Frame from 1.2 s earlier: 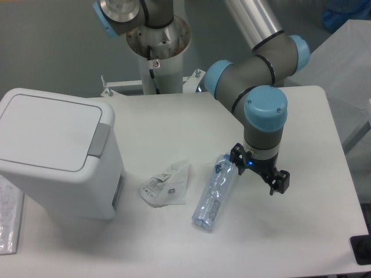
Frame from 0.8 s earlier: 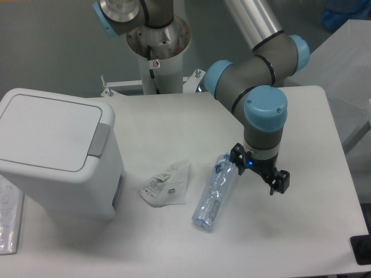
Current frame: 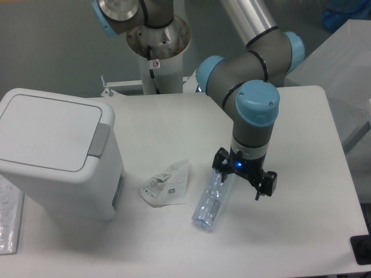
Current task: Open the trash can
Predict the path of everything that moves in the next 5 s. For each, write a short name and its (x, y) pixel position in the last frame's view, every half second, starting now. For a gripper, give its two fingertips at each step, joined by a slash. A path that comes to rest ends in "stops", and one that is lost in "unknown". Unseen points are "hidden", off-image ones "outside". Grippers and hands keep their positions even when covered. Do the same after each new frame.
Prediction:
white trash can lid: (49, 132) (49, 132) (49, 132) (49, 132) (49, 132) (49, 132) (49, 132) (49, 132) (35, 123) (8, 106) (7, 109)
gripper: (260, 197)/(229, 180) (229, 207)/(193, 194) (201, 191)/(163, 178) (167, 167)/(127, 153) (151, 155)/(109, 140) (135, 161)/(95, 145) (137, 160)/(97, 144) (138, 160)/(98, 144) (138, 161)/(98, 145) (149, 161)/(108, 147) (184, 158)/(142, 147)

